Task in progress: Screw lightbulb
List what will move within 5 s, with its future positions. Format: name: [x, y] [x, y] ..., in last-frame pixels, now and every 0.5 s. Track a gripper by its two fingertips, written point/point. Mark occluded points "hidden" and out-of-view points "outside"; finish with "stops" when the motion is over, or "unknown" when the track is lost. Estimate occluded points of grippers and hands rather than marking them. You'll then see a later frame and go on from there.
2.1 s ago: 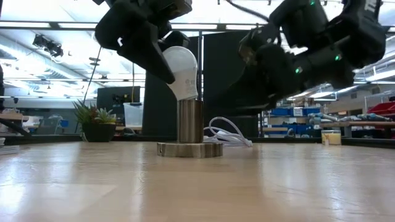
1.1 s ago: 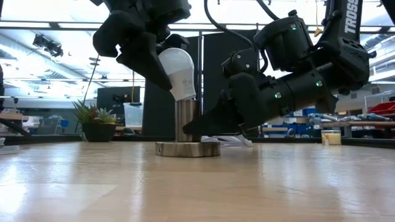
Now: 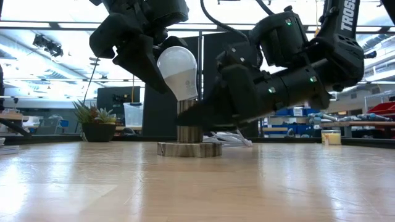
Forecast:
white light bulb: [180, 75] [181, 76] [181, 76] [182, 76] [182, 77] [182, 76] [185, 74] [183, 66] [185, 71] [182, 73] [182, 73]
brushed metal lamp base: [189, 133] [190, 133] [190, 133] [190, 133] [190, 133] [190, 132] [188, 133] [180, 124] [183, 133] stops
robot's left gripper: [184, 91]/[165, 94] [184, 91]/[165, 94] [184, 76]/[167, 73] [188, 86]/[166, 88] [195, 82]/[170, 89] [197, 80]/[172, 88] [200, 87]/[179, 86] [193, 94]/[173, 90] [193, 97]/[176, 94] [198, 94]/[183, 89] [195, 101]/[185, 94]
robot's right gripper: [173, 121]/[183, 126] [173, 127]/[180, 128] [176, 132]/[181, 132] [176, 132]/[181, 133] [175, 131]/[181, 133] [175, 130]/[181, 133] [173, 132]/[178, 132] [164, 119]/[171, 120] [167, 130]/[173, 130] stops

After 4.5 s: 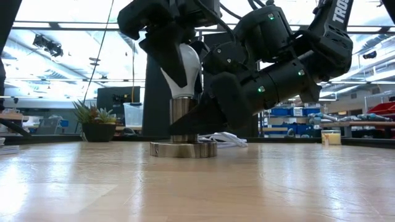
brushed metal lamp base: [183, 133] [184, 133] [185, 133] [185, 133] [185, 133] [187, 133] [191, 134] stops
robot's left gripper: [198, 94]/[183, 89] [195, 101]/[185, 94] [202, 99]/[206, 88] [210, 87]/[205, 74] [208, 69]/[199, 56] [204, 55]/[195, 44] [202, 8]/outside [187, 23]/[183, 15] [163, 28]/[158, 24] [144, 85]/[140, 85] [155, 107]/[154, 104]
robot's right gripper: [168, 132]/[173, 131] [169, 133]/[173, 132] [169, 132]/[175, 132] [169, 132]/[175, 132] [169, 132]/[176, 132] [173, 138]/[181, 139] [177, 135]/[185, 137] [200, 130]/[203, 129] [220, 102]/[220, 107] [235, 62]/[234, 73] [217, 21]/[222, 42]

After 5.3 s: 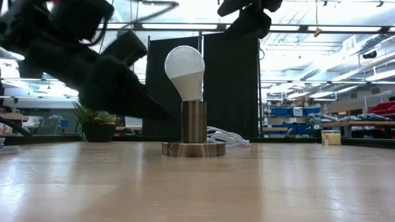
white light bulb: [186, 75] [186, 75] [195, 73] [201, 67] [224, 70] [244, 68] [244, 68] [245, 69] [246, 69] [246, 67] [246, 59]
brushed metal lamp base: [194, 134] [194, 134] [197, 132] [204, 128] [226, 134] [249, 133] stops
white power cord: [227, 138] [227, 138] [228, 138] [231, 138] [236, 139] stops
robot's left gripper: [171, 120]/[172, 121] [190, 128]/[192, 129] [201, 137]/[205, 139] [208, 127]/[213, 126] [233, 141]/[241, 141] [251, 137]/[261, 136] [249, 140]/[261, 139] [246, 144]/[257, 145] [246, 145]/[257, 146] stops
robot's right gripper: [220, 13]/[222, 39] [221, 8]/[222, 35] [221, 6]/[222, 33] outside/[222, 22] outside/[220, 12] outside/[237, 21] [233, 18]/[228, 34] [237, 41]/[225, 48] [235, 81]/[223, 74] [237, 91]/[228, 84] [240, 79]/[233, 79]

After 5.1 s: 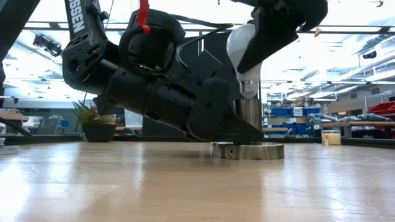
white light bulb: [246, 58] [249, 70] [257, 57] [256, 59] [253, 64] [249, 64] [246, 64] [245, 65] [244, 68] [244, 71] [242, 72]
brushed metal lamp base: [248, 134] [249, 134] [256, 135] [257, 135] [257, 135] [257, 135] [257, 135] [256, 135] [254, 134] [252, 134] [250, 134]
robot's left gripper: [246, 146]/[257, 148] [249, 144]/[259, 146] [261, 146]/[264, 147] [261, 145]/[264, 146] [261, 144]/[265, 145] [261, 143]/[265, 144] [261, 145]/[265, 145] [257, 145]/[264, 145] [254, 145]/[262, 144] stops
robot's right gripper: [239, 71]/[233, 73] [240, 82]/[235, 85] [259, 64]/[237, 75] [253, 61]/[231, 71] [252, 74]/[231, 81] [254, 81]/[233, 86] [267, 79]/[237, 84] [264, 61]/[247, 75] [230, 71]/[237, 77] [227, 79]/[250, 86] [227, 82]/[249, 87]

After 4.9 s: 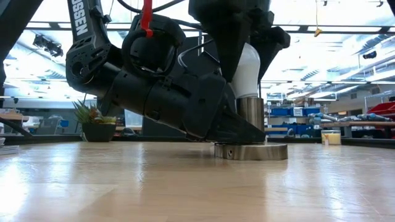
white light bulb: [243, 72] [241, 72] [247, 70] [253, 68] [259, 65] [250, 67] [251, 62] [252, 59] [252, 57] [251, 60] [250, 63]
robot's left gripper: [251, 146]/[260, 146] [249, 148]/[258, 149] [249, 147]/[257, 148] [252, 146]/[258, 148] [254, 144]/[260, 145] stops
robot's right gripper: [226, 81]/[251, 87] [233, 81]/[246, 84] [234, 79]/[243, 80] [241, 76]/[247, 79] [257, 74]/[255, 86] [253, 77]/[243, 90] [263, 79]/[236, 84] [269, 84]/[227, 77] [269, 78]/[224, 75] [276, 77]/[229, 80] [281, 73]/[262, 88]

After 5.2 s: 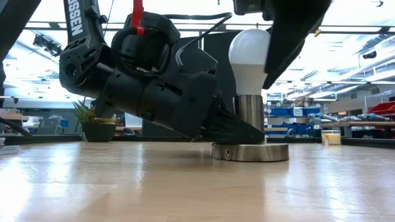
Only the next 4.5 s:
white light bulb: [250, 64] [246, 68] [243, 72] [239, 75] [243, 76] [234, 85] [226, 92] [230, 86] [237, 75] [244, 64]
robot's left gripper: [251, 142]/[260, 142] [249, 142]/[259, 141] [249, 142]/[259, 141] [250, 142]/[259, 141] [250, 143]/[259, 143] [250, 143]/[259, 144] [249, 143]/[258, 144] [249, 144]/[257, 146] [248, 145]/[257, 146] [242, 136]/[255, 136]
robot's right gripper: [268, 73]/[264, 88] [237, 79]/[248, 88] [236, 86]/[249, 94] [244, 87]/[256, 98] [246, 85]/[259, 104] [238, 76]/[251, 99] [214, 100]/[227, 117] [223, 111]/[228, 116] [251, 98]/[252, 100] [259, 92]/[260, 94]

